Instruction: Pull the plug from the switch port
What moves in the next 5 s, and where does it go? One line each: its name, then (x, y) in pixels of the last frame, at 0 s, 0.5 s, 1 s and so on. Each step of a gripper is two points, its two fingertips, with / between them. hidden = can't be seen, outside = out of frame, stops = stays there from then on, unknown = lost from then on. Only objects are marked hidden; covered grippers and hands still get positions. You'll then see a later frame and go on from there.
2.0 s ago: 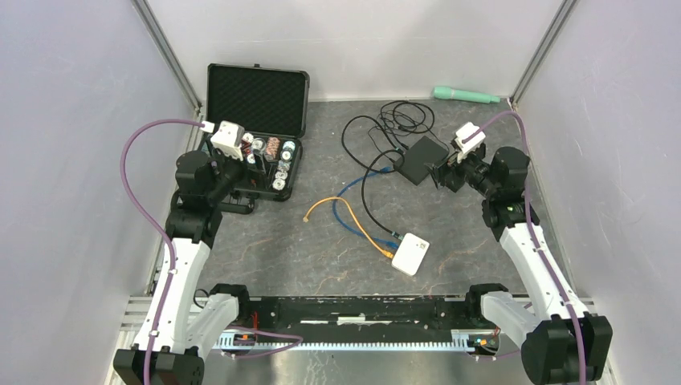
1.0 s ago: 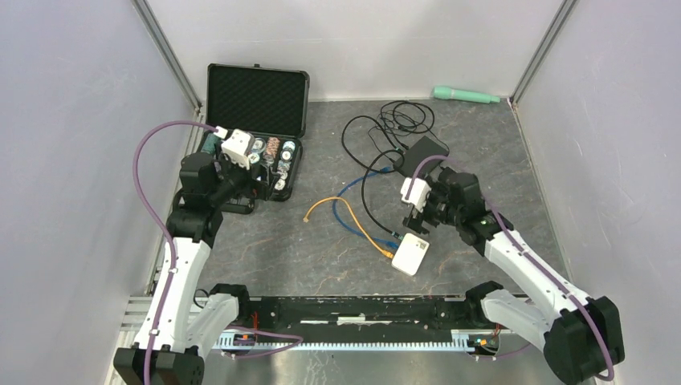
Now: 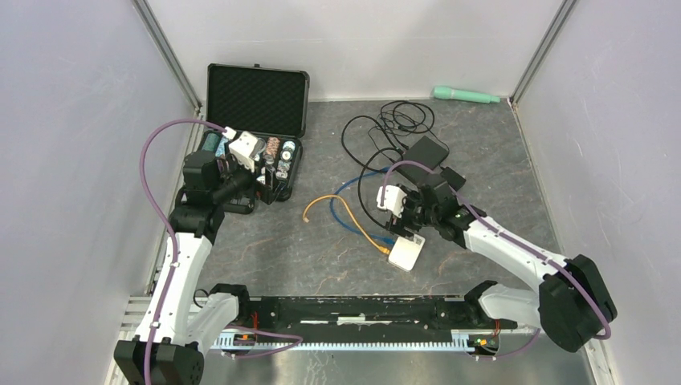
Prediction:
white network switch: (406, 251) (406, 251) (406, 241) (405, 232) stops
robot's left gripper: (260, 164)/(285, 179) (261, 165)/(286, 180) (263, 165)/(287, 182) (271, 176)/(292, 194) (281, 183)/(298, 204) (338, 212)/(342, 236) (360, 237)/(372, 243) (371, 233)/(384, 233) (383, 233)/(394, 231) (386, 229)/(395, 226) (389, 231)/(394, 229)
robot's right gripper: (390, 228)/(397, 204) (386, 233)/(391, 212) (390, 230)/(391, 221) (380, 213)/(379, 190) (403, 215)/(411, 189) (412, 223)/(422, 204) (411, 228)/(423, 209) stops

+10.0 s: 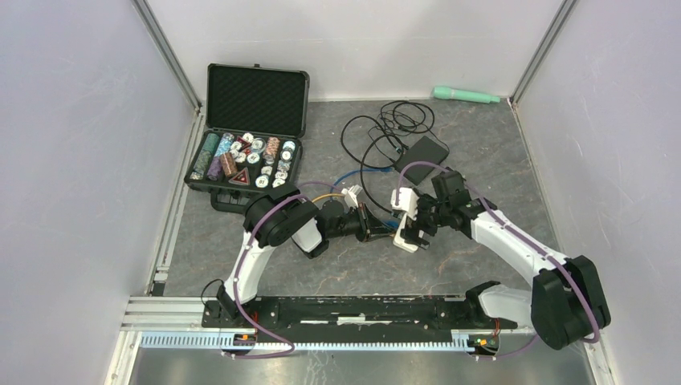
orange network cable: (346, 208) (346, 208) (346, 208) (346, 208) (344, 207) (342, 205) (337, 199) (327, 187) (317, 175) (280, 221) (267, 223)
robot's left gripper: (394, 232)/(395, 231) (394, 232)/(395, 231) (394, 233)/(394, 232) (394, 232)/(395, 232) (392, 227)/(393, 227) (392, 224)/(392, 224) (388, 228)/(388, 228) (383, 217)/(384, 217) (332, 228)/(332, 230) (257, 268)/(257, 269) (225, 264)/(226, 265)
robot's right gripper: (405, 240)/(410, 212) (401, 249)/(401, 220) (398, 250)/(396, 221) (399, 251)/(395, 223) (397, 244)/(395, 224) (402, 243)/(401, 229) (398, 242)/(398, 222) (397, 228)/(399, 204) (403, 231)/(407, 207) stops

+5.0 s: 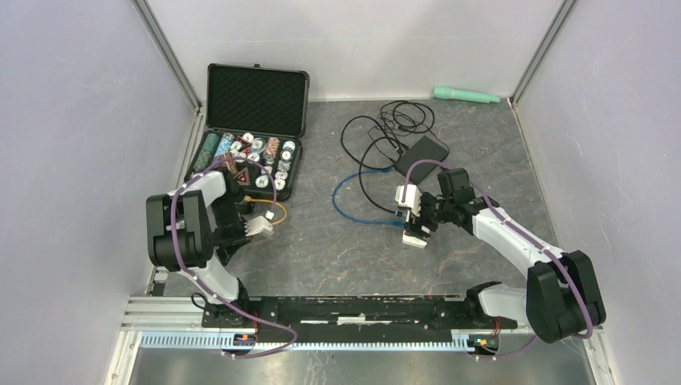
robot's left gripper: (224, 263)/(225, 265) (218, 243)/(220, 262) (220, 227)/(225, 251) (306, 208)/(316, 228) (361, 225)/(375, 231) (370, 234)/(383, 236) (354, 224)/(367, 226) (379, 241)/(390, 244) (393, 241)/(406, 239) (396, 230)/(406, 224) (390, 229)/(401, 222)
robot's right gripper: (405, 233)/(408, 209) (405, 234)/(408, 210) (405, 234)/(408, 210) (409, 223)/(419, 199) (418, 230)/(426, 204) (411, 227)/(419, 201) (386, 216)/(391, 197) (409, 213)/(419, 190) (418, 223)/(430, 201) stops

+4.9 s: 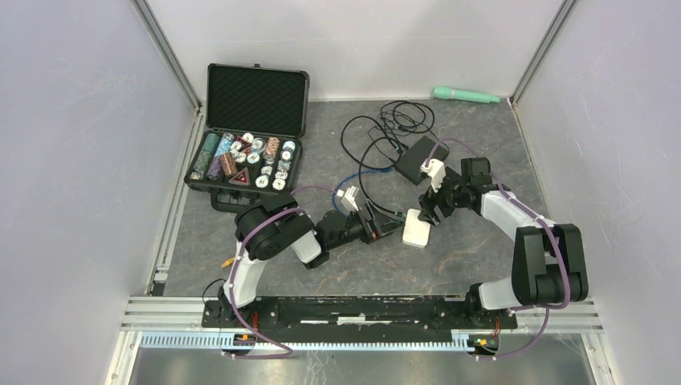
white network switch: (417, 229) (413, 231) (405, 233) (399, 234) (399, 234) (399, 234) (399, 234) (402, 233) stops
robot's left gripper: (393, 229)/(403, 222) (378, 226)/(394, 222) (372, 218)/(389, 214) (383, 226)/(398, 221) (388, 226)/(399, 220) (386, 229)/(393, 225) (384, 226)/(392, 221) stops
robot's right gripper: (418, 217)/(430, 199) (413, 229)/(423, 212) (408, 239)/(416, 222) (405, 239)/(412, 222) (405, 239)/(412, 222) (405, 240)/(411, 222) (405, 240)/(411, 222) (406, 230)/(414, 212) (389, 218)/(396, 201) (382, 213)/(388, 200) (382, 209)/(385, 203)

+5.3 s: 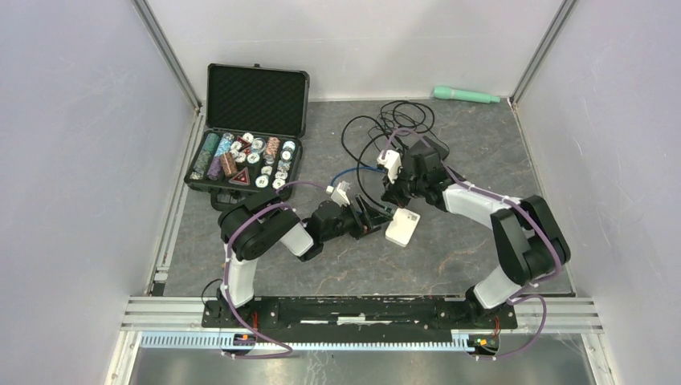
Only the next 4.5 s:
robot's left gripper: (380, 225)/(391, 217) (377, 222)/(389, 216) (377, 223)/(389, 217) (377, 223)/(390, 217) (378, 218)/(391, 216) (373, 213)/(381, 212) (382, 218)/(386, 218) (383, 217)/(388, 217) stops

